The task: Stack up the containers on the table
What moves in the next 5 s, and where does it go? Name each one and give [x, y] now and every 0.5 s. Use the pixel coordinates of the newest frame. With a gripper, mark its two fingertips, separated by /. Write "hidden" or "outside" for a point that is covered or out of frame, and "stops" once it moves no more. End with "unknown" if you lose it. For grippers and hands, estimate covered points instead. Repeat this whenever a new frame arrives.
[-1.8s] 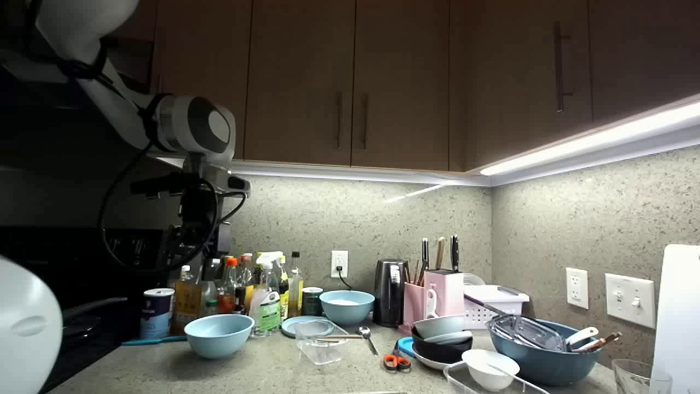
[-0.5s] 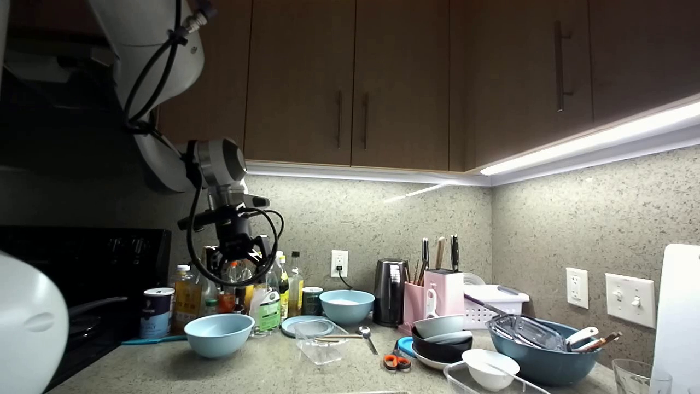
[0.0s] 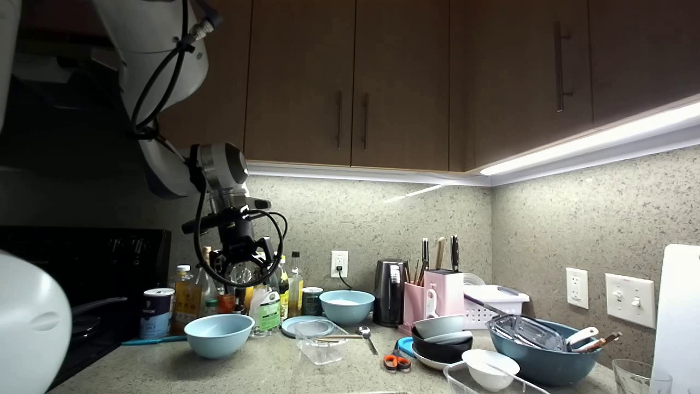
gripper: [266, 284]/[232, 293] [290, 299]/[259, 303] [305, 313]/[276, 315] [305, 316]/[273, 320] [303, 327]/[271, 329] [307, 342]/[278, 345] [308, 343]/[284, 346] [303, 336]/[294, 338] [304, 334]/[300, 335] [311, 341]/[293, 343] [311, 348]/[296, 350]

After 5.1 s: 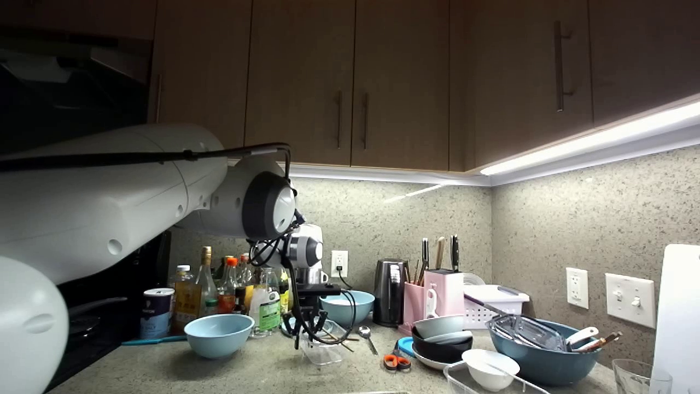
clear plastic container: [323, 344] [326, 346] [331, 336] [326, 317] [320, 299] [315, 294] [330, 297] [364, 302] [389, 316] [392, 320] [400, 321]
wooden chopsticks: [334, 341] [339, 336] [342, 326] [335, 307] [328, 289] [322, 285] [337, 288] [370, 294] [392, 312] [394, 319] [394, 321]
gripper: [310, 347]/[297, 349] [308, 342]/[306, 342] [309, 336]/[307, 336] [307, 316]/[305, 316] [300, 298]/[298, 298] [296, 293]/[294, 293] [312, 295]/[309, 295] [346, 296]/[343, 296] [364, 306]/[362, 305] [369, 309]/[366, 309] [379, 307]/[377, 306]

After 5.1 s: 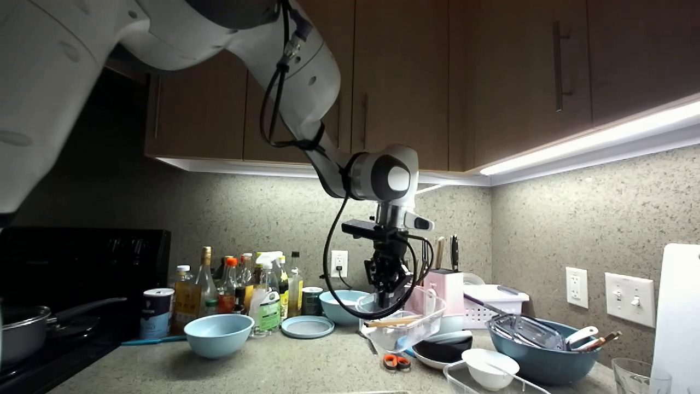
clear plastic container: [401, 321] [444, 346] [474, 360] [484, 360] [495, 361] [505, 362] [506, 368] [507, 374] [509, 380] [518, 378] [524, 378]
wooden chopsticks: [394, 322] [432, 343] [470, 352] [490, 353] [510, 353] [529, 354] [539, 361] [548, 367] [557, 372] [562, 365] [564, 362]
wide clear plastic container: [494, 382] [494, 382] [494, 382] [494, 382] [494, 382] [495, 382] [497, 382] [499, 383] [502, 383] [513, 383] [519, 383]
gripper: [383, 308]/[381, 308] [420, 332]/[418, 331] [449, 347]/[446, 346] [458, 352]/[454, 351] [463, 345]/[460, 344] [471, 351]/[468, 351] [474, 359]/[470, 359] [471, 367]/[468, 367] [484, 377]/[480, 376] [499, 376]/[496, 376] [501, 374]/[496, 374]

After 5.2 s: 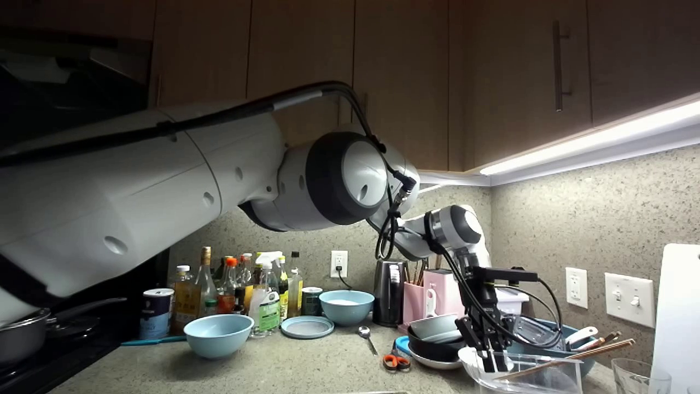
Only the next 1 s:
gripper: [504, 372]/[493, 373] [511, 357]/[480, 359] [496, 312]/[458, 317]

